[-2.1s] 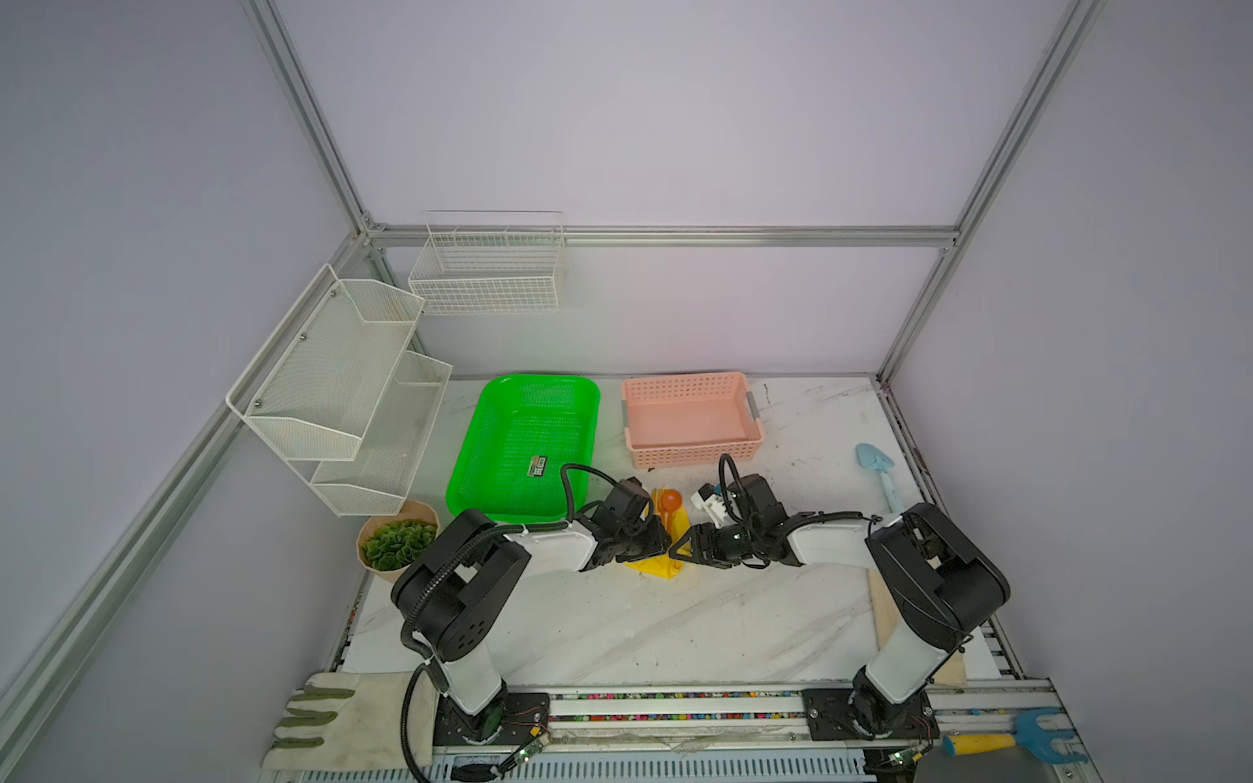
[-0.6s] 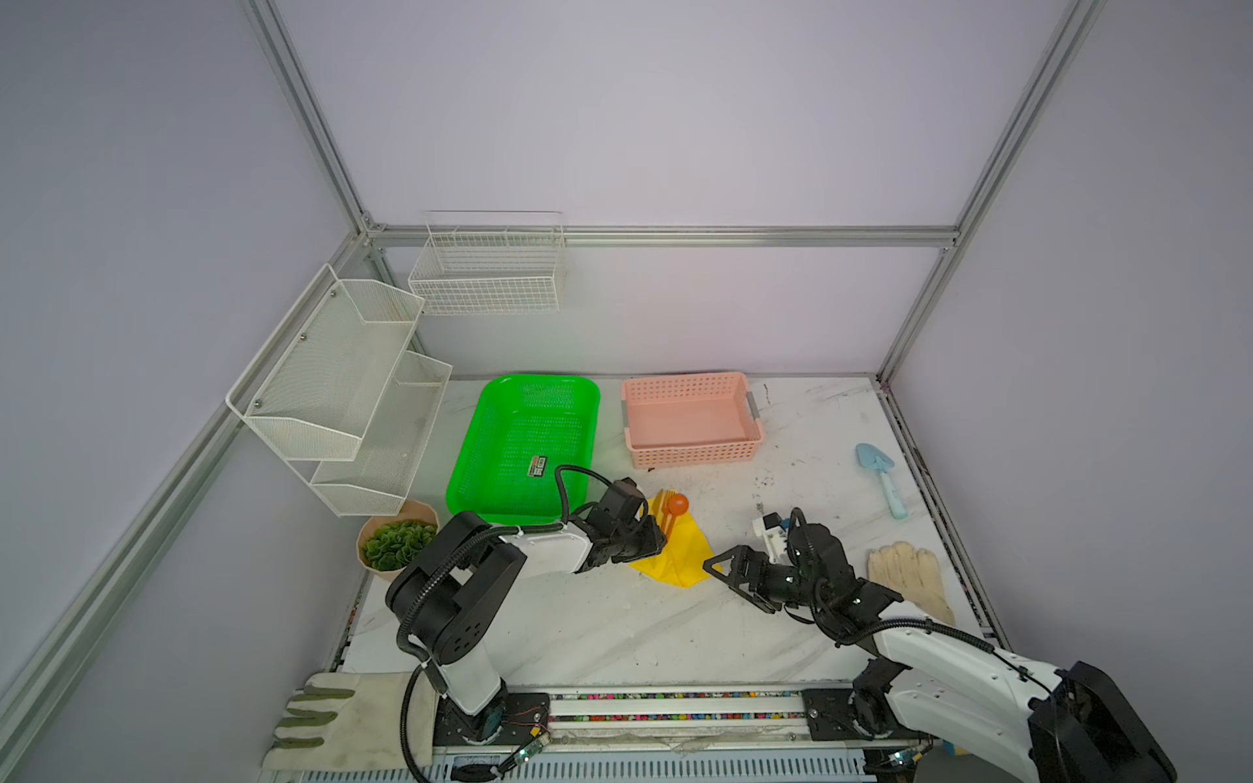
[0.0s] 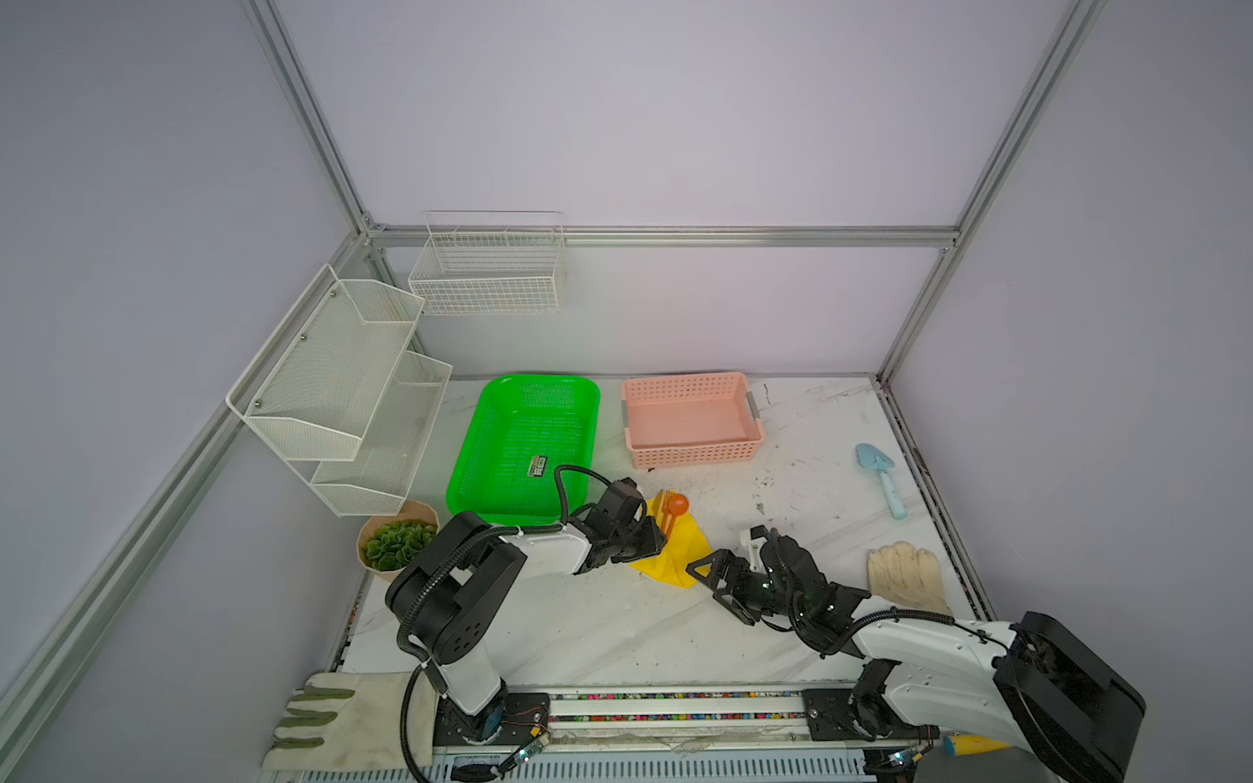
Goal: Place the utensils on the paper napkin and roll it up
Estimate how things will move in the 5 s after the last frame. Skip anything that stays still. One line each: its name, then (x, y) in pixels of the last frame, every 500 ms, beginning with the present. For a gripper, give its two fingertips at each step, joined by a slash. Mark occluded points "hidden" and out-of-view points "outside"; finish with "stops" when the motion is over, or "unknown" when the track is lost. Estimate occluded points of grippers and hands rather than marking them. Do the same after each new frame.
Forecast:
robot's right gripper: (689, 568)/(713, 595) (683, 563)/(706, 591) (685, 553)/(704, 583) (683, 544)/(699, 574) (678, 536)/(692, 564) (661, 529)/(677, 553) (655, 527)/(671, 548) stops

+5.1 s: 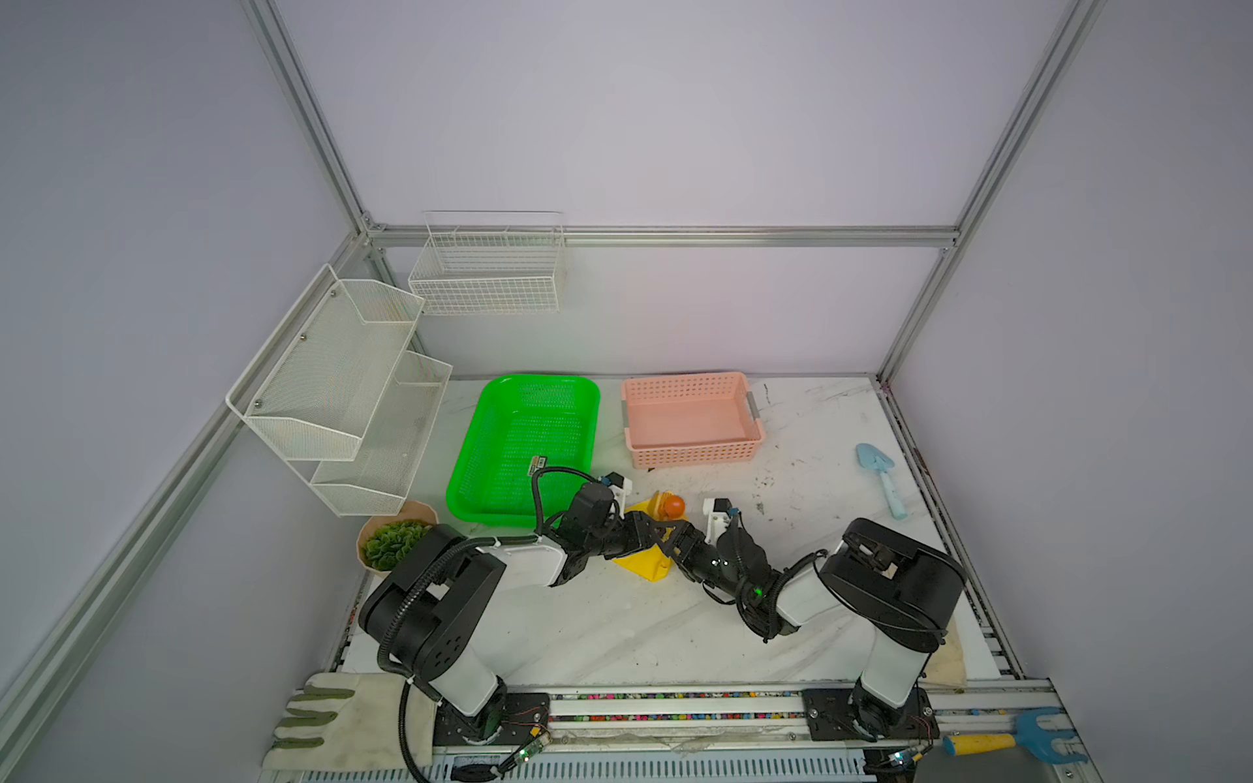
robot's left gripper: (654, 536)/(666, 531) (660, 533)/(671, 528) (661, 535)/(671, 531) (665, 534)/(667, 534) (661, 540)/(662, 540) (658, 537)/(658, 537) (642, 533)/(643, 533) (630, 529)/(630, 528) (624, 526)/(625, 526) (623, 525)/(623, 525) (612, 531)/(617, 529)
robot's right gripper: (647, 527)/(663, 544) (654, 528)/(666, 544) (646, 532)/(654, 545) (643, 537)/(651, 549) (668, 513)/(676, 521) (673, 539)/(697, 548) (670, 541)/(697, 549) (661, 537)/(689, 544) (654, 527)/(662, 528) (638, 517)/(645, 518) (631, 525)/(637, 525)

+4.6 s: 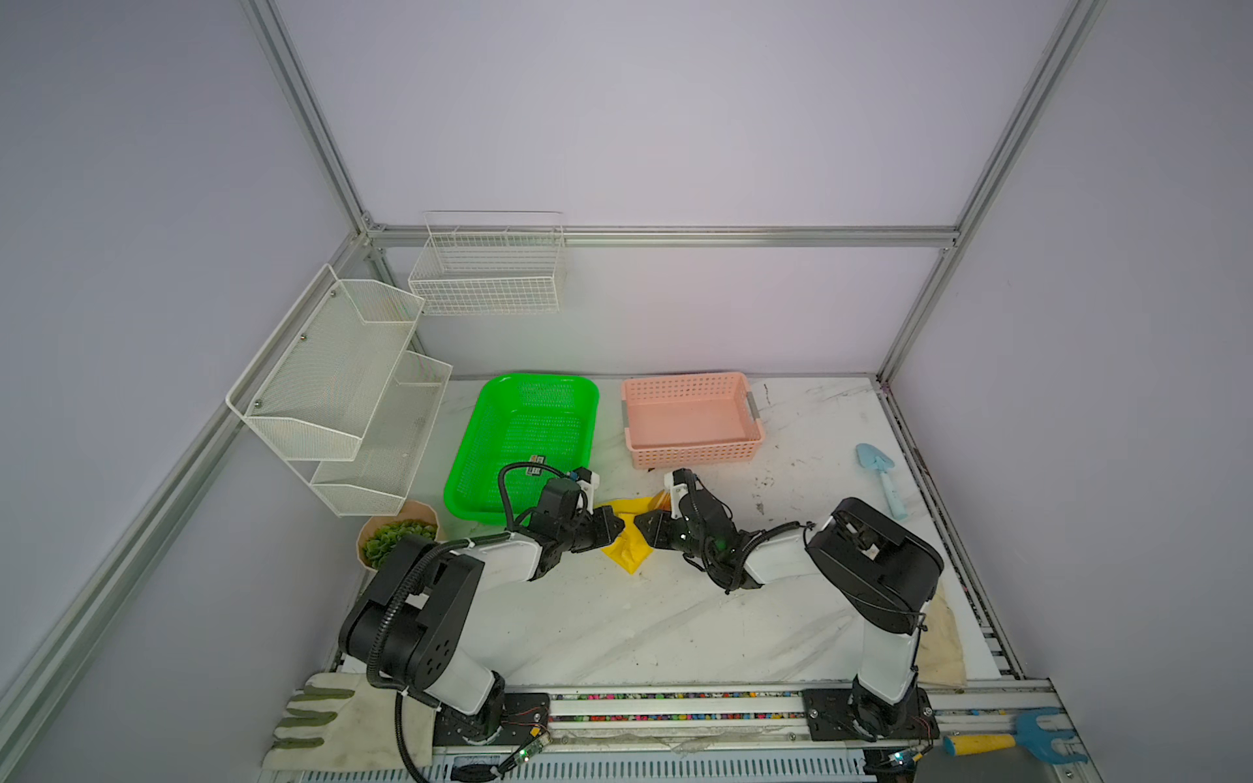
robot's left gripper: (622, 525)/(622, 525) (605, 529)/(614, 526) (631, 526)/(638, 525) (633, 542)/(634, 542) (623, 551)/(624, 551) stops
robot's right gripper: (634, 520)/(641, 521) (631, 525)/(637, 525) (627, 524)/(633, 525) (627, 524)/(633, 525) (627, 525)/(633, 526) (625, 525)/(632, 526) (644, 484)/(645, 485) (639, 529)/(640, 529) stops

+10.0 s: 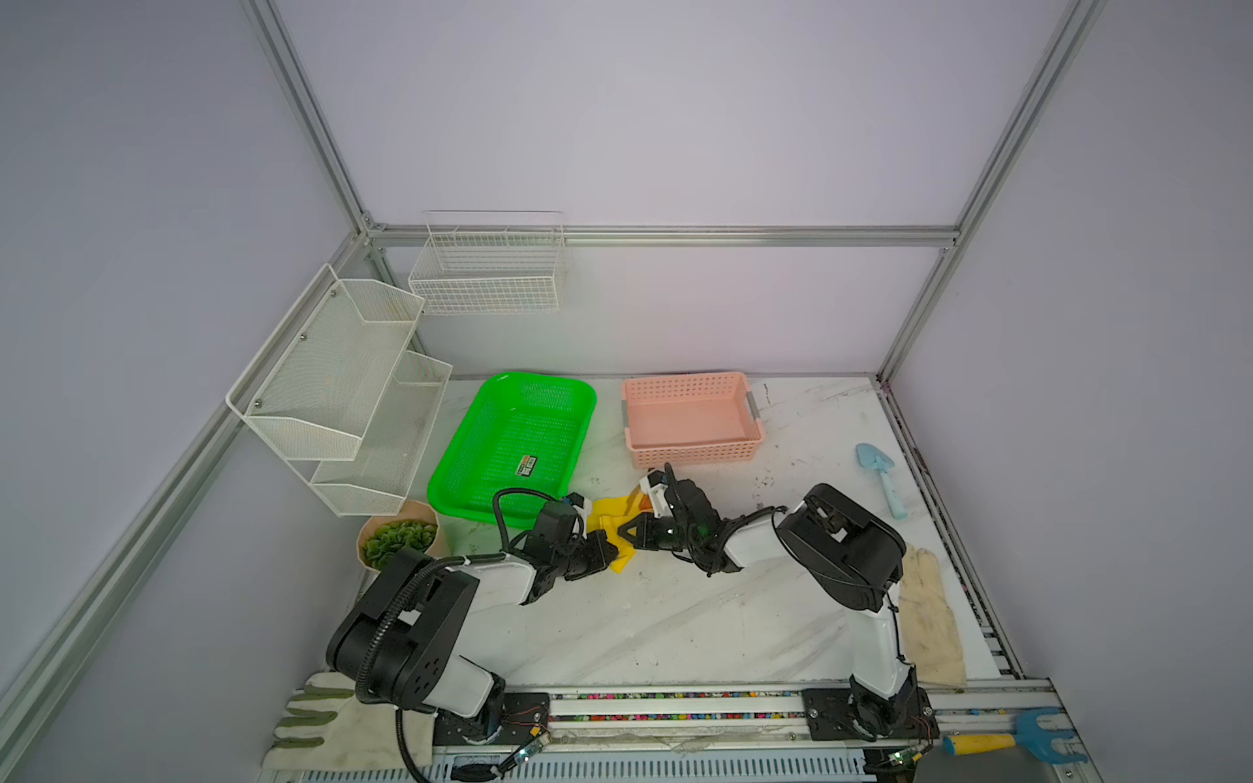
robot's right gripper: (619, 532)/(620, 532) (620, 532)/(621, 532) (621, 537)/(622, 537) (624, 539)/(625, 539) (632, 545)/(634, 545) (634, 536)/(654, 535) (646, 520)/(673, 523) (644, 541)/(672, 543) (640, 536)/(668, 539) stops

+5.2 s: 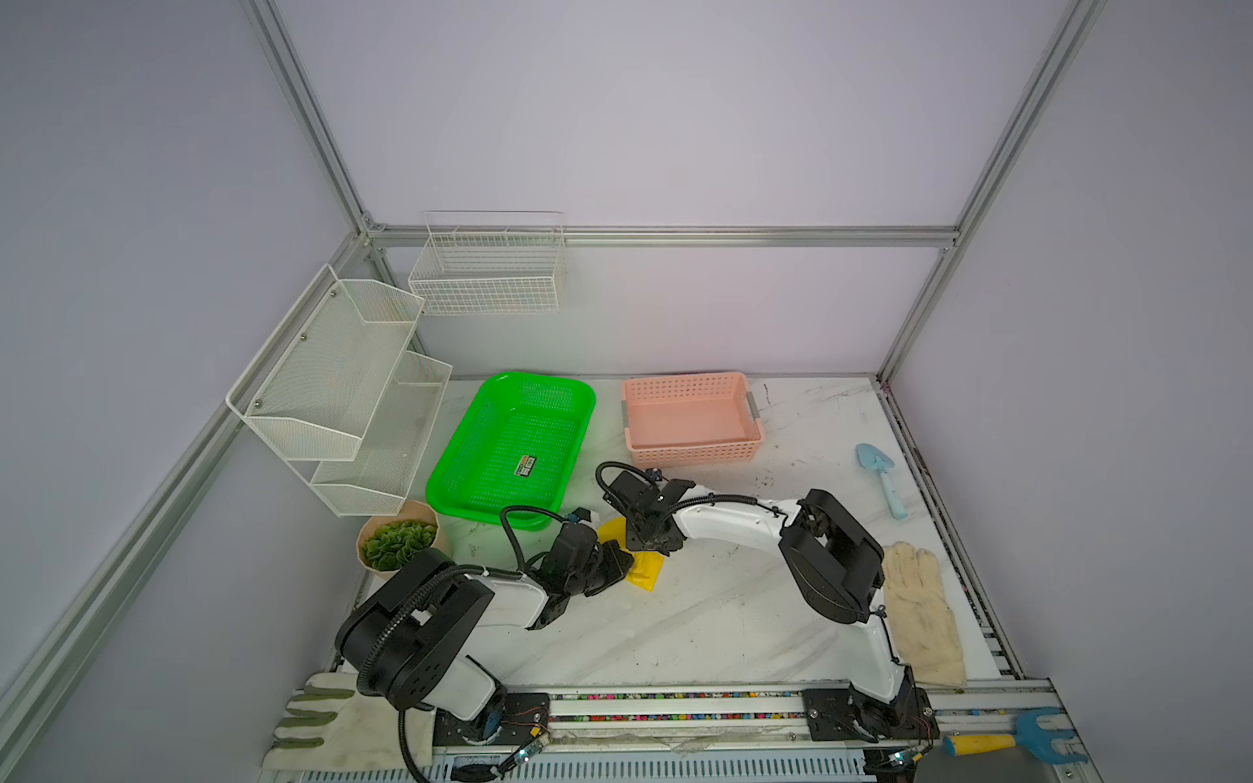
robot's left gripper: (631, 561)/(632, 560) (632, 568)/(632, 567) (632, 568)/(632, 567) (631, 569)/(632, 568) (624, 571)/(626, 570) (618, 564)/(624, 561) (603, 556)/(611, 551) (619, 538)/(626, 534) (616, 551)/(627, 545) (622, 549)/(629, 545) (628, 543)/(628, 543)

